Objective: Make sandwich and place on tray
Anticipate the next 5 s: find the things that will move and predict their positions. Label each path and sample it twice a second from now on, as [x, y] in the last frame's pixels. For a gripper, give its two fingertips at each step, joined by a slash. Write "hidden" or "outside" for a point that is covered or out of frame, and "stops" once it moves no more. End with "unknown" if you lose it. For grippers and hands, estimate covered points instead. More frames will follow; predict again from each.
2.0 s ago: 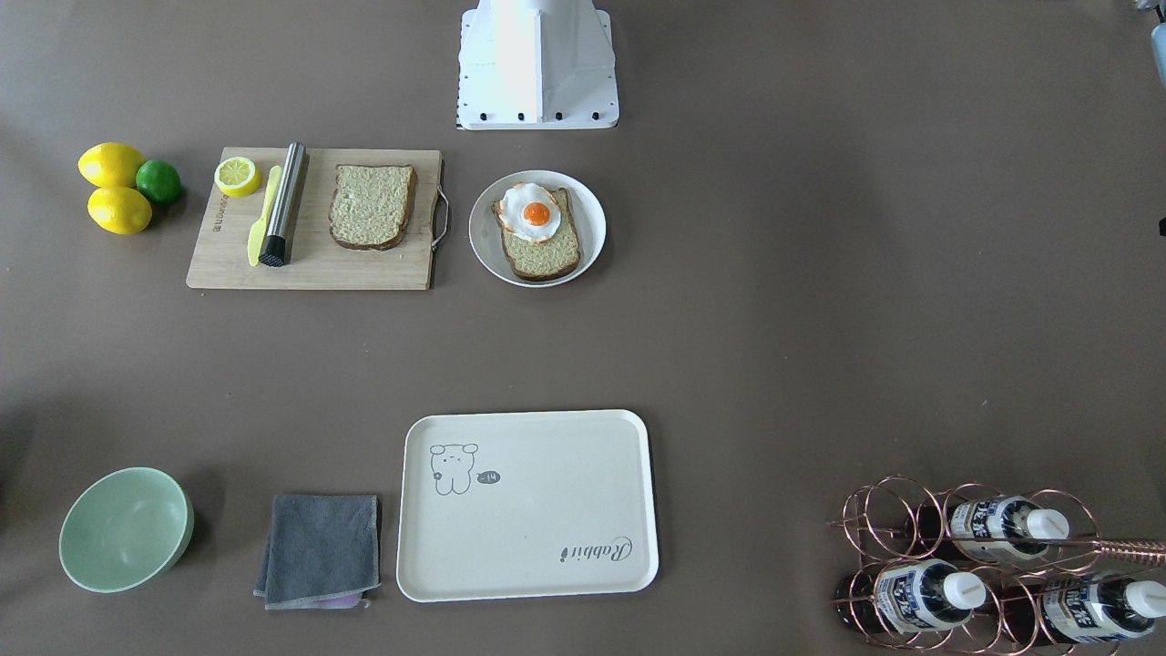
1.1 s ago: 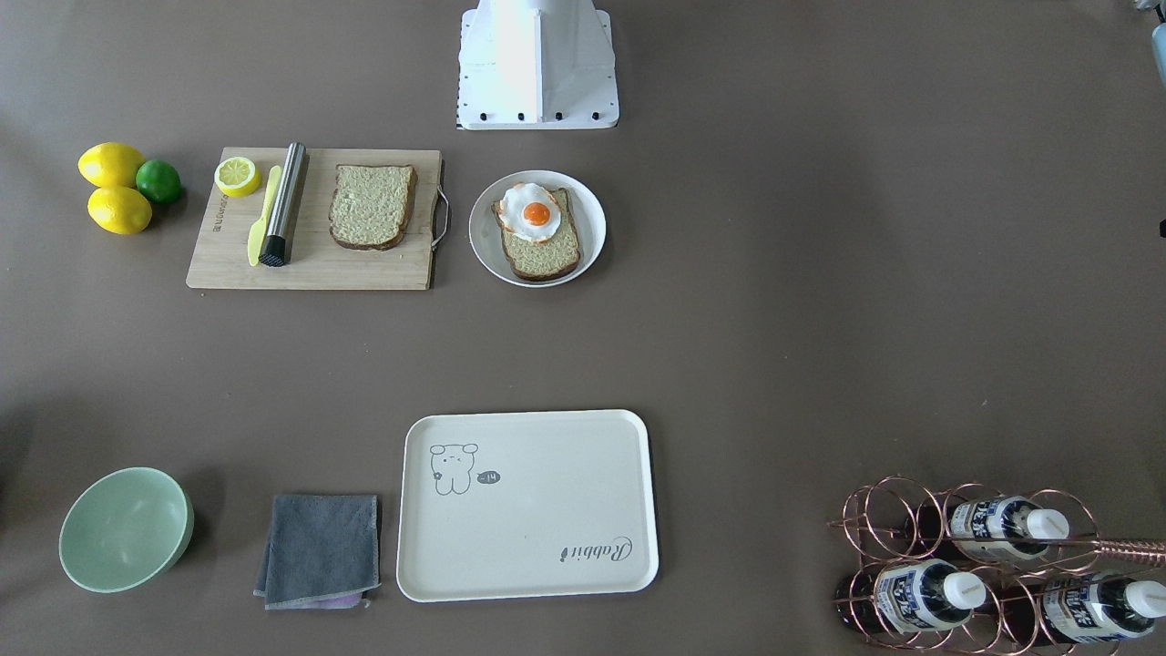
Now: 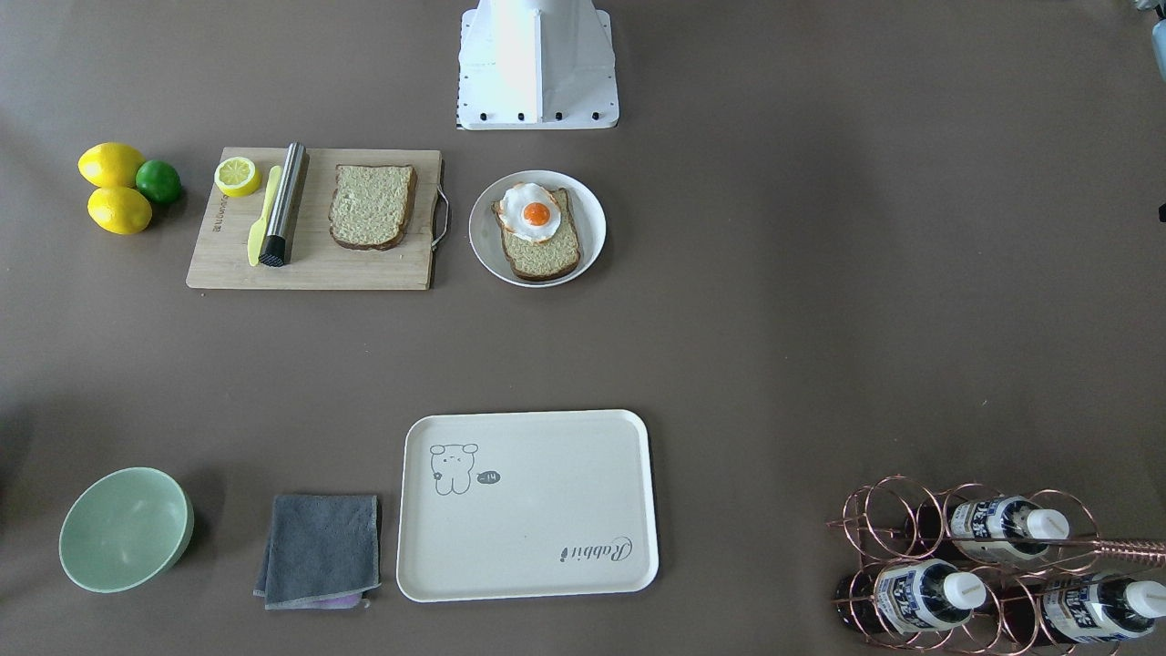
robot's left gripper: outside/[1164, 215] outside/[1164, 217] outside/[1164, 217] outside/[1164, 218] outside/[1164, 218] outside/[1164, 219] outside/[1164, 220] outside/[1164, 220] outside/[1157, 233] outside/[1099, 238] [1021, 280]/[938, 246]

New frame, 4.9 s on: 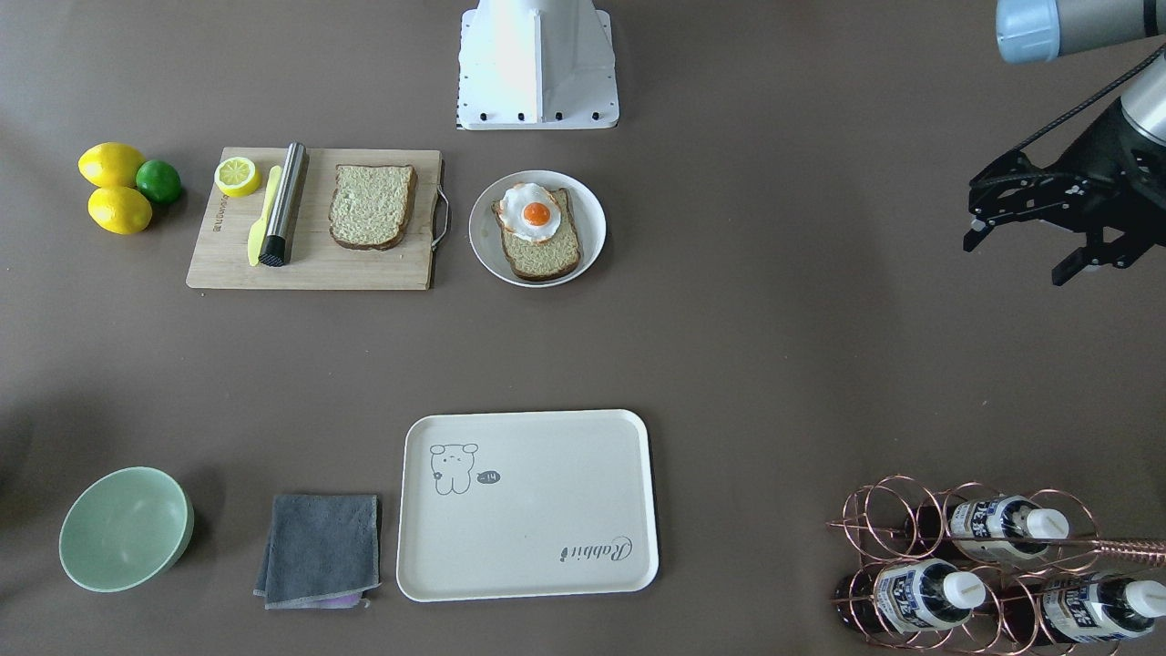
robot's left gripper: [1051, 278]/[969, 246] [905, 281]/[824, 245] [847, 288]/[769, 270] [830, 282]/[755, 261] [816, 284]/[744, 264] [795, 283]/[724, 266] stops
robot's right gripper: outside outside outside [135, 275]/[61, 294] [273, 244]/[207, 258] [339, 221]/[279, 233] [358, 201]/[302, 213] [356, 201]/[325, 208] [352, 203]/[322, 209] [345, 207]/[330, 209] [345, 203]/[340, 204]

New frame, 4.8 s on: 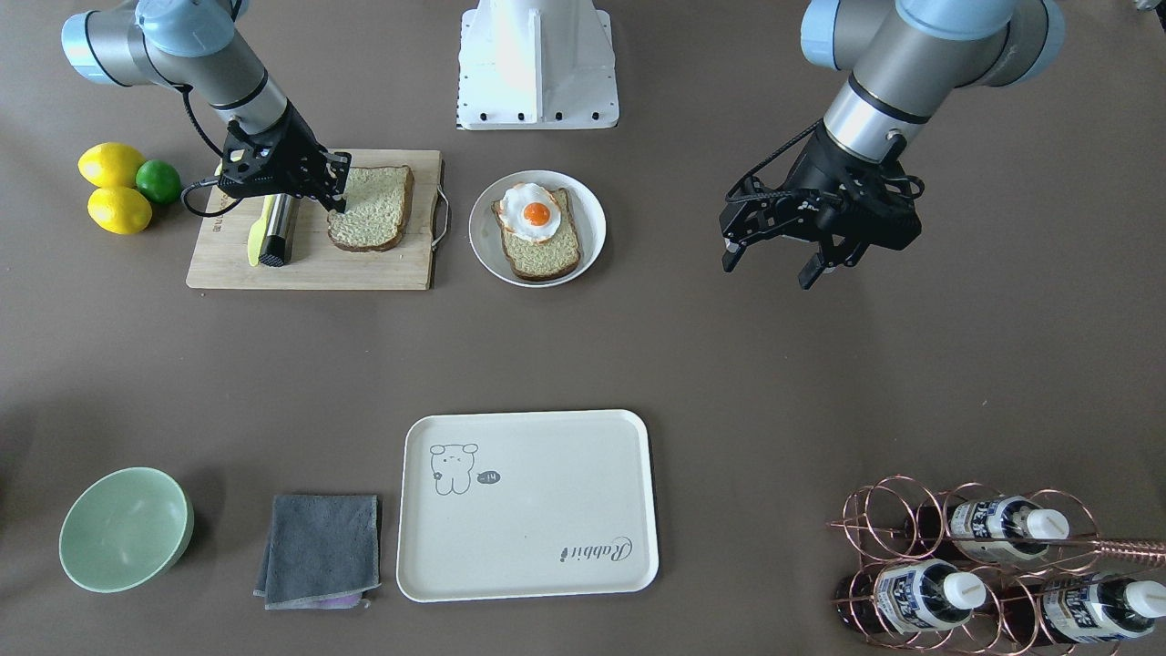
plain bread slice: [370, 208] [394, 199] [423, 192] [480, 195] [517, 202] [533, 210] [537, 214] stops
robot's left gripper: [800, 284]/[730, 267] [800, 284]/[730, 268] [801, 285]/[731, 268] [801, 285]/[731, 269] [802, 287]/[732, 271] [801, 295]/[733, 279] [802, 296]/[733, 280] [799, 295]/[730, 279] [751, 278]/[686, 264] [674, 243]/[613, 231] [627, 210]/[570, 197]
robot's right gripper: [341, 209]/[336, 210] [354, 189]/[349, 190] [391, 186]/[388, 187] [450, 189]/[448, 190] [491, 194]/[489, 196] [503, 206]/[501, 207] [509, 205]/[503, 207] [511, 205]/[472, 222] [471, 217]/[420, 229] [369, 276]/[308, 280] [224, 307]/[152, 312]

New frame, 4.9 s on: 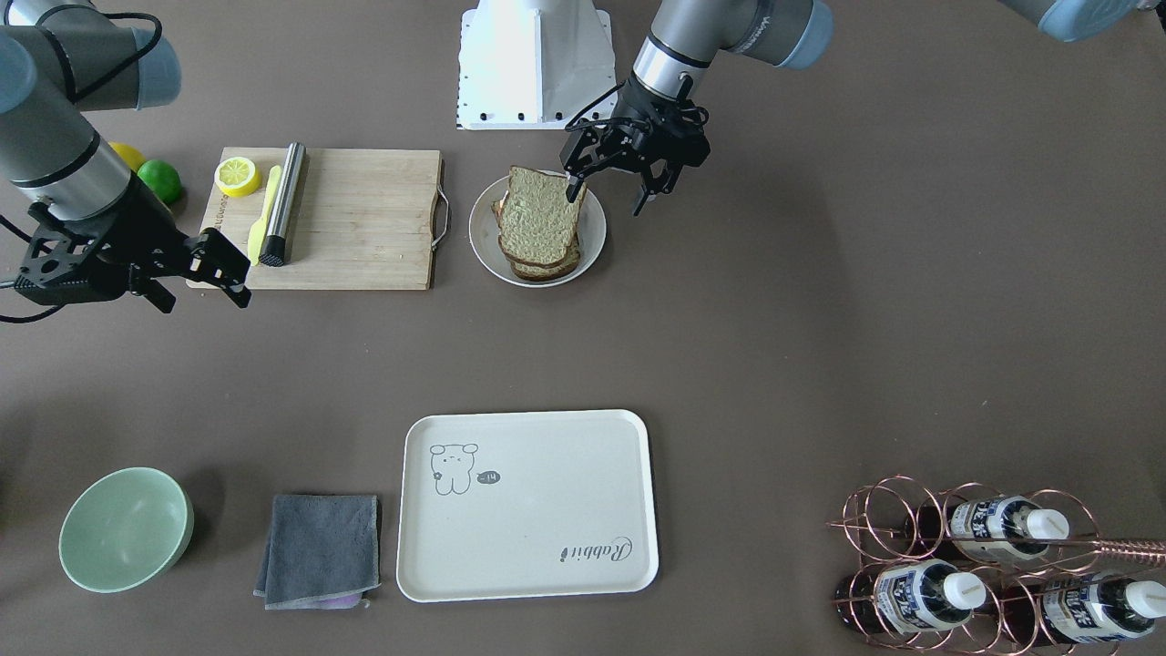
plain bread slice: [541, 217] [541, 217] [541, 217] [541, 217] [541, 217] [541, 217] [536, 209] [531, 216] [526, 232] [521, 249] [524, 343]
round white plate: [537, 228] [537, 228] [537, 228] [537, 228] [537, 228] [537, 228] [532, 221] [528, 229] [524, 245] [519, 262] [522, 354]
brown-crusted bread slice: [539, 235] [539, 235] [539, 235] [539, 235] [539, 235] [539, 235] [534, 229] [530, 236] [526, 252] [523, 269] [527, 361]
fried egg: [528, 213] [528, 213] [528, 213] [528, 213] [528, 213] [528, 213] [524, 204] [519, 211] [513, 227] [507, 243] [506, 338]
robot's left gripper: [631, 213]/[573, 200] [627, 210]/[571, 199] [626, 220]/[578, 211] [619, 236]/[585, 230] [609, 228]/[583, 224] [610, 228]/[588, 224] [597, 221]/[594, 221] [592, 221]/[590, 221] [596, 230]/[594, 229] [592, 251]/[590, 251] [584, 327]/[582, 327]
robot's right gripper: [247, 302]/[177, 307] [142, 327]/[65, 328] [135, 301]/[63, 304] [91, 291]/[16, 296] [56, 281]/outside [53, 280]/outside [49, 281]/outside [1, 278]/outside outside outside outside

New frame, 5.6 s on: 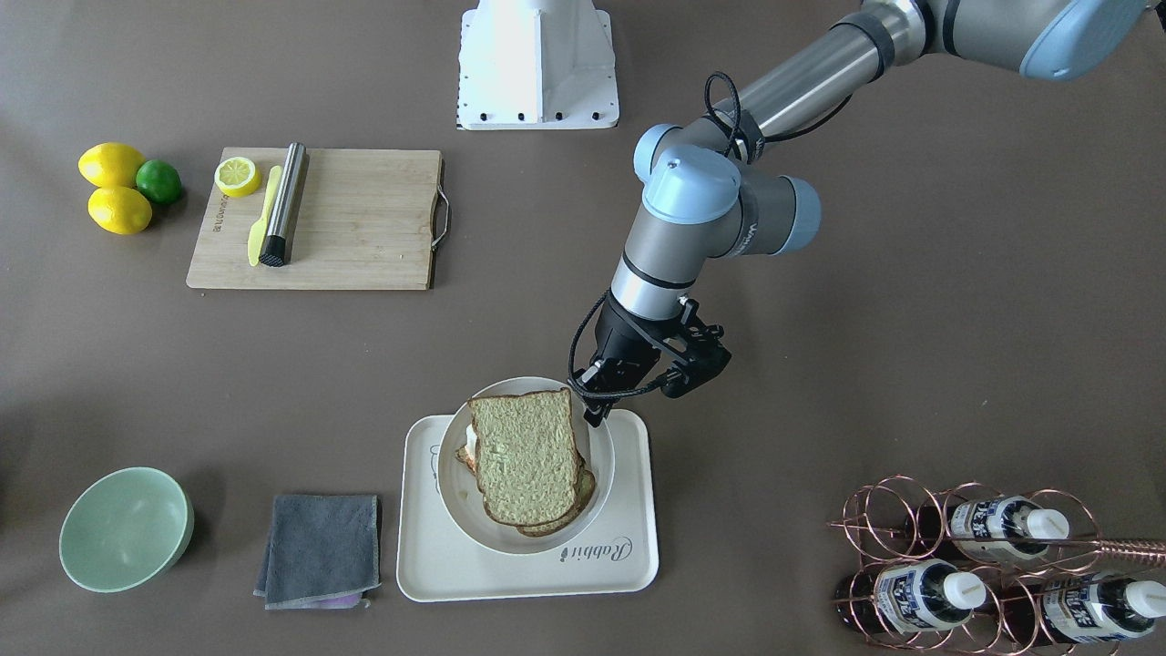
plain bread slice: [527, 457] [531, 471] [536, 485] [540, 494] stops
round white plate: [525, 466] [531, 478] [537, 490] stops
brown-crusted bread slice: [532, 474] [537, 484] [543, 494] stops
fried egg: [505, 454] [509, 465] [514, 476] stops
robot's left gripper: [597, 420]/[595, 421] [608, 448]/[607, 449] [609, 450]/[602, 454] [648, 451]/[602, 477] [706, 458]/[652, 476] [746, 432]/[685, 432] [811, 409]/[750, 402] [957, 371]/[897, 348] [1112, 378]/[1036, 352] outside outside

